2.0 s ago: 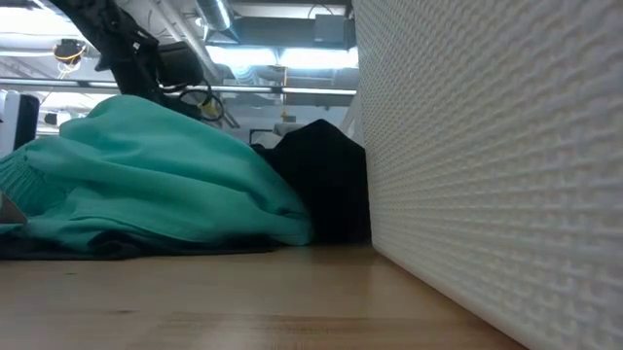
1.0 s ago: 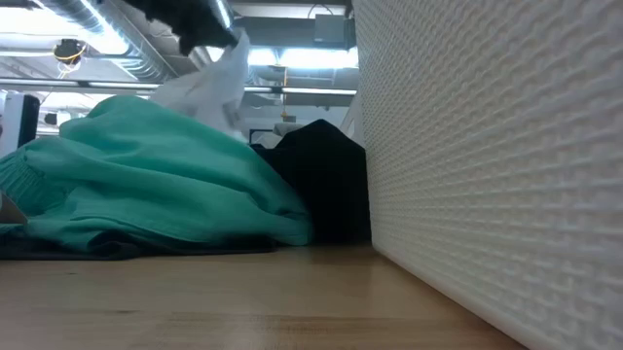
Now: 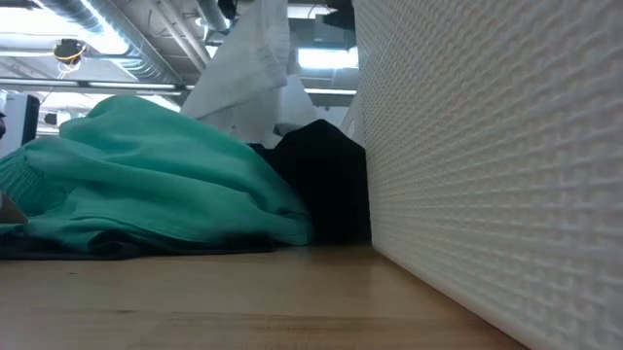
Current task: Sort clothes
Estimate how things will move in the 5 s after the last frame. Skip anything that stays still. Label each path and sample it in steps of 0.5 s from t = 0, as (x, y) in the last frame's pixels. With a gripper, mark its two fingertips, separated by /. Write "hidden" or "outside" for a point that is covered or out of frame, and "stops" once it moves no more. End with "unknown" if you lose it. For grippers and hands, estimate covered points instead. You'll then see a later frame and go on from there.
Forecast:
white garment: (250, 87) (255, 84) (254, 82) (279, 71) (339, 52) hidden hidden hidden hidden hidden hidden
robot's left gripper: outside outside outside (281, 0)/outside (241, 44)/(242, 38) (226, 80)/(228, 75) (219, 102)/(221, 98) (221, 100)/(223, 95) (211, 109)/(214, 104) (193, 143)/(197, 141) (174, 154)/(184, 156)
robot's right gripper: outside/(323, 15) outside/(283, 6) outside outside outside outside (441, 62)/(441, 62) (438, 80)/(442, 78) (467, 65)/(473, 69) (488, 72)/(493, 76) (479, 69)/(485, 73)

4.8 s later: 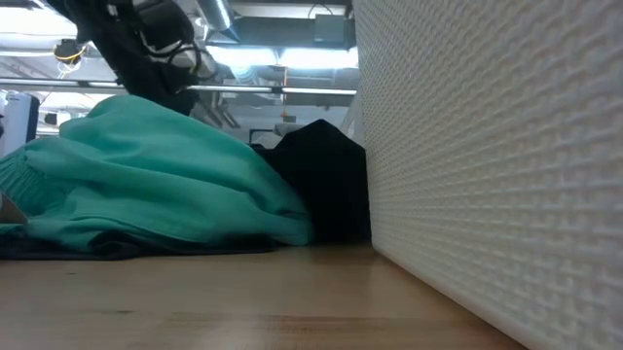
white garment: hidden hidden hidden hidden (216, 135) (224, 107) (232, 78) stops
robot's left gripper: (182, 147)/(191, 148) (179, 178)/(188, 179) (182, 213)/(188, 213) (196, 173)/(197, 173) (212, 84)/(212, 84) outside outside outside outside outside outside
robot's right gripper: (485, 71)/(490, 75) (479, 69)/(485, 73) (479, 69)/(485, 73) (480, 70)/(485, 74) (472, 66)/(478, 71) (440, 35)/(442, 47) outside outside outside/(262, 11) (229, 5)/(235, 23) (233, 14)/(234, 16)

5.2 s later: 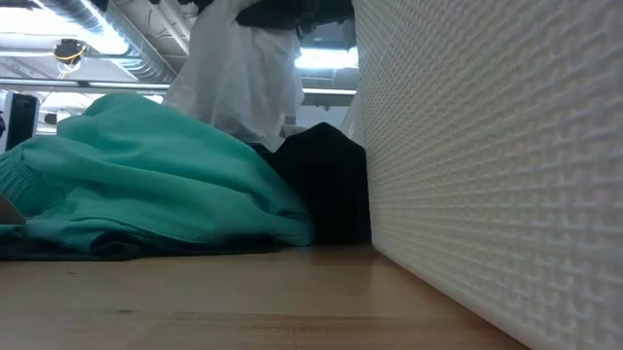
white garment: (236, 76) (251, 70) (300, 62) (344, 56) (368, 92) hidden hidden hidden hidden hidden hidden
robot's left gripper: outside outside (229, 5)/outside (224, 38)/(228, 28) (220, 69)/(225, 61) (220, 73)/(225, 64) (220, 74)/(224, 65) (229, 68)/(232, 57) (270, 111)/(273, 102) (287, 143)/(288, 140) (296, 149)/(297, 146)
robot's right gripper: (237, 9)/(238, 12) outside outside outside outside (449, 54)/(451, 55) (449, 91)/(453, 90) (461, 56)/(468, 62) (458, 38)/(463, 48) (456, 55)/(461, 64) (454, 53)/(459, 63)

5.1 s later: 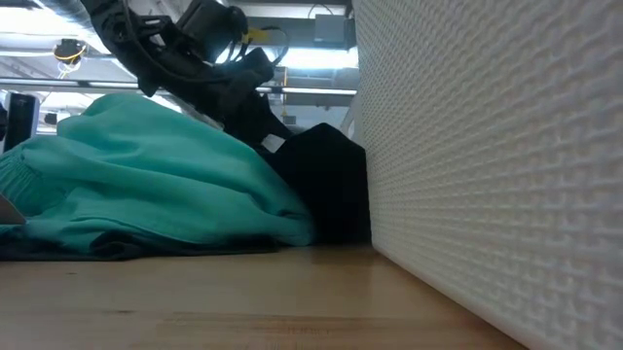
light grey garment with dark trim: (287, 151) (288, 132) (286, 78) (287, 73) (280, 69) (281, 68) (287, 66) (339, 47) hidden hidden hidden
robot's left gripper: (296, 148)/(297, 146) (297, 99)/(297, 99) (276, 15)/(276, 15) (276, 4)/(276, 4) outside outside outside (272, 41)/(272, 29) (271, 61)/(273, 51) (282, 96)/(285, 88) (307, 125)/(313, 120)
robot's right gripper: (453, 53)/(458, 62) (448, 47)/(453, 58) outside/(398, 13) (327, 1)/(325, 24) (299, 20)/(295, 44) (292, 5)/(288, 21) (292, 6)/(292, 10) outside outside (439, 62)/(444, 61) (433, 72)/(442, 73)

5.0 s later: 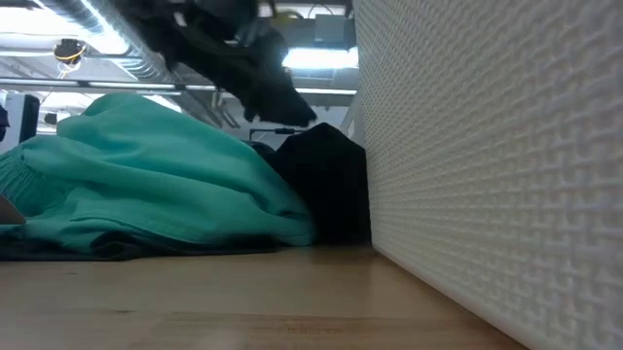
white and grey sock: hidden hidden hidden hidden hidden (317, 114) (318, 55) (319, 54) (324, 55) (330, 51) hidden
robot's left gripper: (307, 125)/(313, 120) (327, 185)/(332, 187) (336, 192)/(340, 193) (342, 209)/(346, 211) (337, 193)/(337, 193) (310, 101)/(311, 101) (317, 45)/(317, 44) (319, 40)/(319, 38) (319, 40)/(320, 38) (301, 56)/(303, 47) (276, 94)/(278, 86)
robot's right gripper: (433, 72)/(442, 73) (433, 72)/(442, 74) (431, 70)/(440, 74) (431, 70)/(439, 73) (430, 69)/(438, 73) (391, 26)/(397, 39) outside/(330, 15) (321, 16)/(321, 26) (322, 26)/(322, 27) (355, 21)/(355, 21) (424, 49)/(426, 48)

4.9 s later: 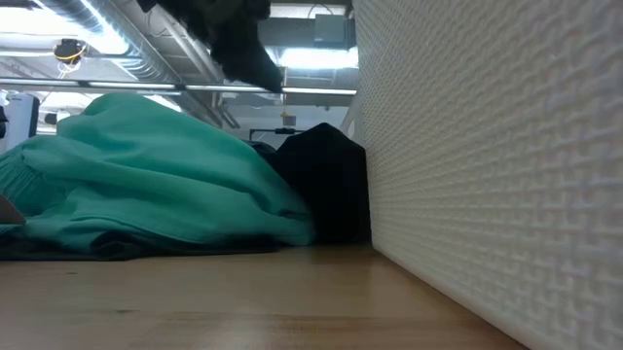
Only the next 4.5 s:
teal shorts: (141, 183) (141, 183) (141, 183) (141, 183) (141, 183) (141, 183) (142, 187) (144, 193) (146, 195) (137, 160)
robot's left gripper: (278, 89)/(279, 81) (273, 101)/(275, 93) (267, 107)/(269, 99) (256, 106)/(254, 97) (205, 85)/(193, 70) (163, 98)/(147, 83) (120, 133)/(92, 110) (116, 181)/(87, 165) (106, 203)/(88, 196) (111, 109)/(108, 107)
robot's right gripper: (417, 38)/(418, 37) (423, 82)/(430, 76) (426, 71)/(434, 71) (405, 30)/(407, 45) outside/(391, 3) outside outside outside outside outside

